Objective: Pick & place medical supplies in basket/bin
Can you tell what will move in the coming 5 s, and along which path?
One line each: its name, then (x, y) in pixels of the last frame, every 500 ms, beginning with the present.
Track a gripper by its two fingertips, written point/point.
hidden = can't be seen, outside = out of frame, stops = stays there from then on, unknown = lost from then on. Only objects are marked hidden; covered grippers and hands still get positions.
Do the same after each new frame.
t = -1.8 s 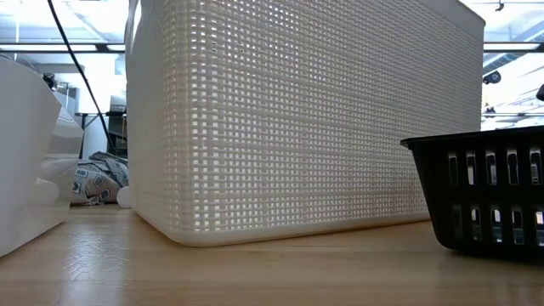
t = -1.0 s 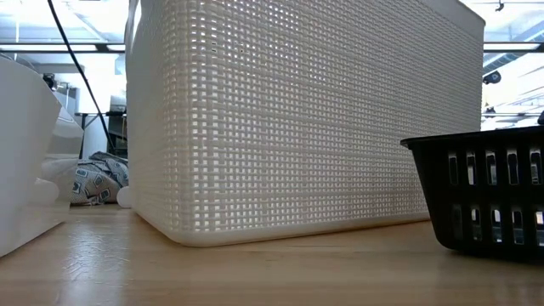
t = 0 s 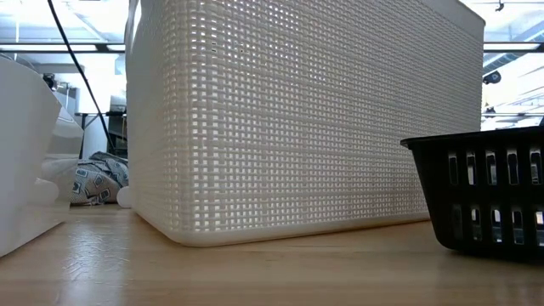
dark green bandage roll: hidden hidden hidden hidden hidden hidden hidden hidden hidden (104, 19) (92, 53)
right gripper: outside outside outside outside outside outside outside outside outside (13, 0)/(119, 13) (8, 11)/(109, 50)

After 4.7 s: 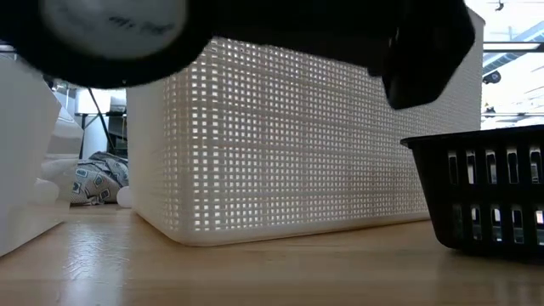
dark green bandage roll: (104, 19) (81, 82) (67, 121) (91, 154) (112, 190) (109, 201) (107, 211) (95, 216) (97, 224) stops
right gripper: (13, 0)/(119, 13) (5, 21)/(100, 83) (0, 34)/(88, 126) (2, 72)/(118, 156) (3, 118)/(144, 188) (6, 139)/(145, 199) (9, 159)/(159, 215) (0, 150)/(166, 224) (0, 119)/(174, 225) outside outside

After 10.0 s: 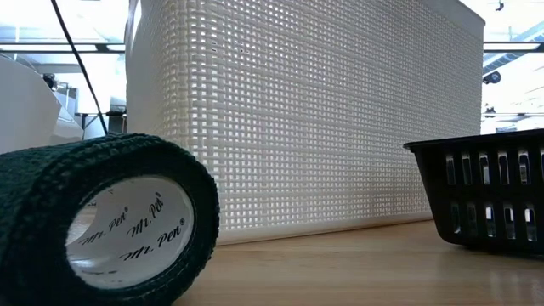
left gripper: outside (124, 22)/(0, 0) (149, 115)/(0, 94) (162, 170)/(36, 173) (198, 62)/(0, 17) (173, 133)/(0, 136) (170, 191)/(0, 225) (166, 217)/(55, 262) (157, 217)/(68, 253) outside outside

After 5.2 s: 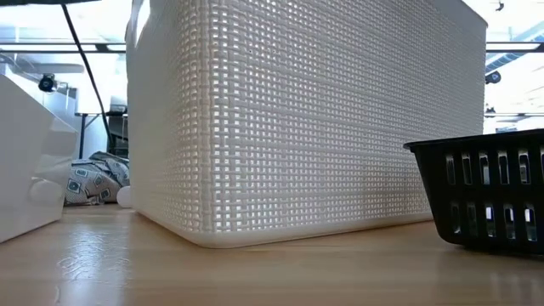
glossy white plastic bin: (26, 156) (26, 156) (26, 156) (26, 156) (21, 156) (18, 156) stops

